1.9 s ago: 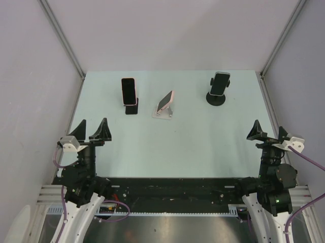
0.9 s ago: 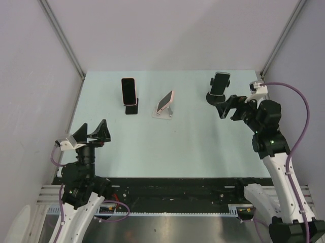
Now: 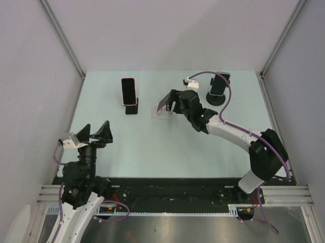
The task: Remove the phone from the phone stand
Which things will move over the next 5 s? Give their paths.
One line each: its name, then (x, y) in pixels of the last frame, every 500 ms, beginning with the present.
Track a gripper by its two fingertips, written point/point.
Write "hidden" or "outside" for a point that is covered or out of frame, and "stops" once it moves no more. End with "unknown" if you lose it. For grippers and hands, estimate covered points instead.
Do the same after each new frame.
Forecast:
pink-cased phone: (165, 102) (165, 102) (165, 102) (165, 100) (170, 113) (173, 131) (166, 150) (161, 153) (159, 144) (151, 129) (151, 124)
robot's left gripper: (90, 124)/(107, 120) (91, 123)/(108, 121) (92, 123)/(109, 121) (94, 123)/(111, 122) (109, 118)/(128, 123) (146, 119)/(155, 133) (159, 135)/(160, 150) (162, 148)/(162, 148) (159, 136)/(159, 137) (146, 123)/(147, 124) (144, 121)/(145, 121)
robot's right gripper: (167, 102)/(181, 103) (165, 99)/(175, 101) (168, 101)/(170, 101) (168, 100)/(170, 100) (176, 100)/(178, 100) (179, 130)/(180, 128) (172, 147)/(172, 145) (167, 149)/(167, 147) (165, 147)/(170, 130) (150, 143)/(163, 129) (148, 136)/(164, 125)

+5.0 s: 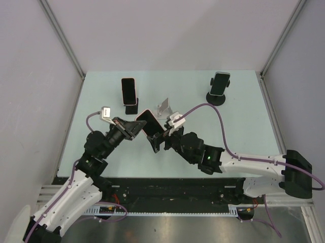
pink-cased phone: (151, 124) (151, 125) (152, 127) (164, 127) (203, 122) (232, 121) (246, 124) (250, 125) stops
robot's left gripper: (144, 121)/(145, 121) (146, 122)/(147, 122) (146, 122)/(147, 122) (134, 117)/(145, 120) (108, 118)/(125, 121) (102, 120)/(120, 124) stops
robot's right gripper: (148, 136)/(164, 125) (146, 137)/(162, 126) (146, 135)/(160, 126) (160, 137)/(173, 129) (204, 122)/(219, 120) (237, 120)/(252, 122) (238, 127)/(252, 126) (245, 127)/(258, 127) (245, 127)/(259, 127) (244, 126)/(261, 127) (253, 104)/(272, 109)

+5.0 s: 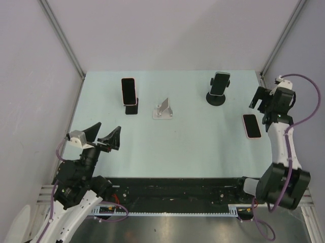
white phone stand: (163, 110) (163, 110) (163, 110) (163, 110) (163, 110) (163, 110) (163, 110) (161, 113) (148, 121) (110, 119) (94, 119)
robot's left gripper: (101, 122)/(120, 126) (119, 120)/(137, 125) (133, 106)/(151, 111) (155, 99)/(166, 111) (161, 93)/(165, 108) (166, 95)/(168, 110) (168, 98)/(169, 110) (167, 102)/(168, 111) (152, 108)/(158, 116) (105, 106)/(116, 108) (86, 108)/(97, 108)
robot's right gripper: (254, 101)/(273, 107) (256, 100)/(276, 107) (247, 125)/(268, 130) (246, 127)/(266, 131) (242, 127)/(263, 130) (240, 126)/(261, 129) (239, 126)/(260, 128) (239, 126)/(259, 128) (239, 127)/(259, 129) stops

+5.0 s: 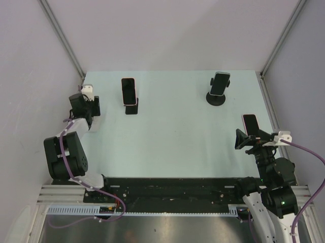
white phone stand: (92, 119) (88, 118) (87, 120) (86, 121) (86, 121) (86, 121) (86, 121) (86, 121) (86, 121) hidden (86, 121)
robot's left gripper: (85, 108)/(97, 108) (80, 106)/(92, 106) (81, 110)/(92, 110) (80, 112)/(91, 111) (74, 113)/(91, 111) (75, 101)/(92, 96) (105, 85)/(122, 83) (119, 79)/(136, 78) (119, 78)/(135, 77) (122, 80)/(136, 79) (122, 80)/(136, 80)

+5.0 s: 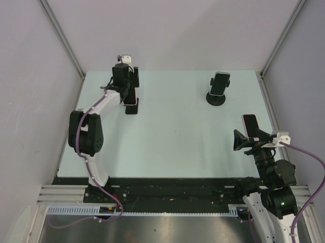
pink-cased phone: (129, 92) (128, 84) (131, 89) (150, 107) (160, 118) (161, 123) (160, 124) (164, 125) (195, 123) (222, 127) (227, 132)
robot's left gripper: (122, 80)/(136, 80) (120, 74)/(134, 73) (121, 76)/(135, 74) (141, 94)/(154, 93) (153, 106)/(165, 105) (153, 108)/(164, 108) (152, 111)/(164, 110) (146, 108)/(160, 109) (123, 106)/(140, 110) (116, 110)/(135, 113) (113, 111)/(132, 114)
robot's right gripper: (236, 129)/(256, 128) (235, 129)/(255, 128) (227, 130)/(246, 126) (198, 133)/(211, 125) (168, 142)/(178, 131) (163, 139)/(168, 133) (164, 134)/(165, 133) (167, 136)/(168, 134) (197, 134)/(198, 134) (222, 136)/(223, 137) (226, 140)/(227, 141)

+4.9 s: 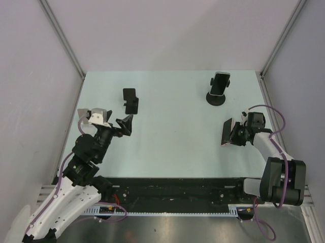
pink-cased phone: (227, 132) (227, 130) (229, 131) (230, 133) (230, 133) (229, 132) (232, 126) (236, 125) stops
robot's right gripper: (226, 140)/(227, 141) (227, 139)/(228, 139) (226, 138)/(232, 141) (226, 134)/(240, 140) (221, 132)/(237, 136) (222, 132)/(236, 134) (226, 129)/(241, 127) (230, 128)/(246, 126) (226, 128)/(241, 126) (225, 116)/(238, 115) (226, 112)/(236, 111)

